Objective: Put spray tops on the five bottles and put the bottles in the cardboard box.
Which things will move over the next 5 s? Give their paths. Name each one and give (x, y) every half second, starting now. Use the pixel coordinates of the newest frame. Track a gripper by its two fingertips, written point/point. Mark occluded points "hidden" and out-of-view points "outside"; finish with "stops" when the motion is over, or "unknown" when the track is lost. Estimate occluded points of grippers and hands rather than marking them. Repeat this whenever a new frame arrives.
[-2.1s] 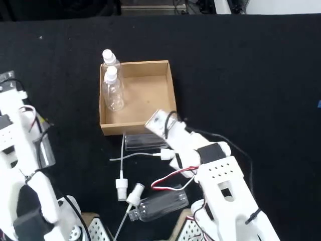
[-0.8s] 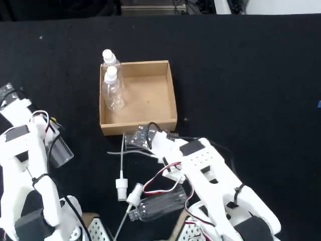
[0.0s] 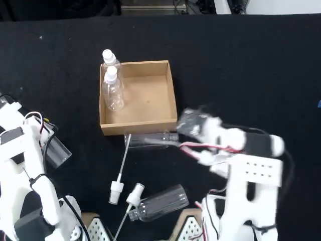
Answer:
white spray top with curved tube: (184, 148) (258, 128) (254, 128) (239, 135) (242, 135) (244, 137) (245, 139) (246, 140) (248, 144) (254, 148) (261, 150)
right gripper: (198, 161)/(203, 150) (255, 147)/(268, 147) (244, 133)/(256, 139) (229, 138)/(245, 141) (231, 140)/(248, 139) (231, 148)/(246, 140) (232, 152)/(247, 141) (233, 153)/(249, 141) (235, 156)/(246, 143) (241, 155)/(246, 143) (246, 152)/(255, 141)

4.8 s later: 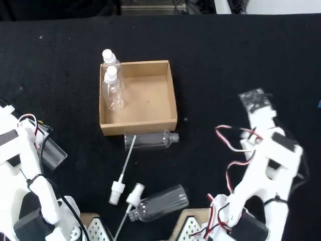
clear plastic bottle: (48, 146) (48, 146) (48, 146) (47, 139) (49, 129) (63, 120) (71, 115) (67, 105) (75, 100) (85, 101) (89, 102)
white spray top with curved tube: (261, 148) (261, 152) (261, 156) (255, 135) (235, 94) (178, 55) (140, 32) (141, 30) (149, 32) (142, 32) (120, 35)
left gripper: (28, 135)/(45, 123) (28, 135)/(45, 123) (28, 135)/(45, 123) (26, 129)/(45, 117) (28, 119)/(51, 108) (48, 111)/(73, 103) (56, 104)/(82, 99) (51, 94)/(78, 88) (57, 89)/(85, 84) (68, 89)/(97, 86) (73, 89)/(102, 87)
right gripper: (246, 150)/(255, 139) (246, 155)/(255, 143) (246, 159)/(254, 148) (241, 132)/(254, 123) (223, 87)/(242, 82) (167, 56)/(189, 50) (126, 28)/(151, 19) (127, 25)/(153, 16) (135, 28)/(164, 20) (129, 27)/(157, 21) (107, 30)/(134, 24)

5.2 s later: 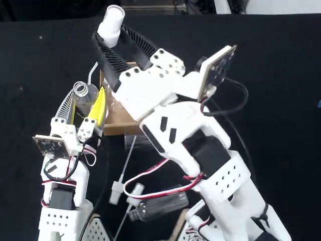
clear plastic bottle: (89, 102) (89, 102) (89, 102) (89, 102) (89, 102) (89, 102) (86, 101) (85, 96) (100, 102) (103, 100) (106, 98)
white spray top with curved tube: (106, 36) (97, 43) (94, 44) (90, 69) (83, 96) (78, 88) (73, 88) (73, 84) (92, 87) (96, 84) (100, 82)
left gripper: (73, 89)/(102, 87) (73, 89)/(102, 87) (73, 89)/(102, 87) (73, 89)/(102, 87) (73, 89)/(102, 87) (73, 89)/(103, 87) (68, 90)/(98, 86) (67, 86)/(98, 81) (87, 91)/(113, 89) (91, 88)/(116, 87) (95, 86)/(119, 85)
right gripper: (94, 33)/(121, 25) (85, 40)/(111, 31) (82, 43)/(107, 34) (74, 67)/(96, 52) (79, 89)/(100, 66) (125, 75)/(145, 56) (193, 95)/(216, 92) (191, 108)/(211, 105) stops

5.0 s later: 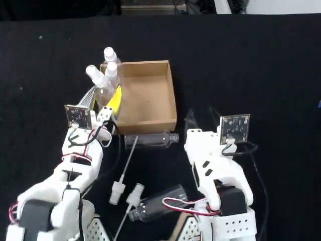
clear plastic bottle: (106, 98) (107, 101) (109, 104) (110, 105) (108, 106) (111, 109) stops
white spray top with curved tube: (100, 82) (101, 85) (103, 89) (104, 90) (102, 93) (105, 100) stops
left gripper: (95, 86)/(119, 85) (97, 90)/(120, 90) (98, 94)/(121, 94) (98, 94)/(123, 95) (96, 96)/(123, 97) (94, 98)/(129, 100) (93, 98)/(127, 101) (88, 104)/(124, 106) (81, 117)/(118, 120) (77, 135)/(117, 139) (73, 139)/(113, 143)
right gripper: (191, 109)/(210, 106) (190, 110)/(210, 107) (190, 110)/(209, 107) (190, 110)/(209, 107) (190, 110)/(209, 107) (190, 110)/(209, 107) (190, 110)/(209, 107) (190, 110)/(209, 107) (189, 111)/(208, 108) (185, 116)/(204, 110) (177, 131)/(198, 117)

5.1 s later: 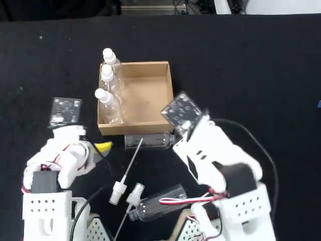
clear plastic bottle: (160, 204) (160, 205) (160, 205) (168, 202) (207, 184) (247, 166) (264, 160) (266, 161) (268, 163) (264, 149) (257, 140)
left gripper: (72, 140)/(112, 144) (51, 139)/(89, 137) (29, 138)/(67, 131) (13, 138)/(49, 125) (13, 138)/(48, 125) (13, 138)/(48, 125) (13, 138)/(48, 125) (13, 138)/(48, 125) (13, 138)/(48, 125) (36, 140)/(74, 134) (74, 159)/(106, 167)
right gripper: (175, 135)/(197, 118) (168, 165)/(180, 147) (161, 195)/(163, 175) (163, 214)/(158, 194) (199, 191)/(205, 176) (236, 168)/(253, 158) (252, 160)/(273, 152) (255, 163)/(275, 153) (257, 166)/(277, 154) (253, 149)/(273, 142) (246, 137)/(268, 134)

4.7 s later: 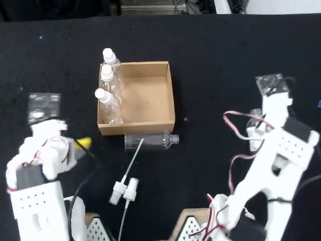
white spray top with straight tube: (123, 180) (123, 180) (123, 180) (113, 175) (103, 170) (82, 172) (37, 171) (18, 164) (23, 159) (23, 160) (14, 161)
clear plastic bottle: (260, 140) (255, 140) (256, 139) (256, 139) (256, 139) (256, 139) (245, 136) (219, 138) (209, 140) stops
white spray top with straight tube: (128, 202) (128, 202) (131, 203) (130, 199) (129, 195) stops
left gripper: (51, 142)/(91, 140) (89, 170)/(117, 184) (106, 185)/(131, 196) (100, 180)/(119, 190) (93, 174)/(106, 185) (74, 175)/(82, 186) (31, 175)/(42, 179) (12, 169)/(37, 166) (11, 162)/(39, 158) (9, 172)/(34, 155) (6, 167)/(20, 159)
right gripper: (249, 137)/(271, 134) (244, 138)/(265, 134) (245, 137)/(266, 133) (245, 137)/(266, 133) (245, 137)/(266, 133) (245, 137)/(266, 133) (234, 133)/(255, 131) (208, 134)/(230, 133) (198, 136)/(220, 136) stops

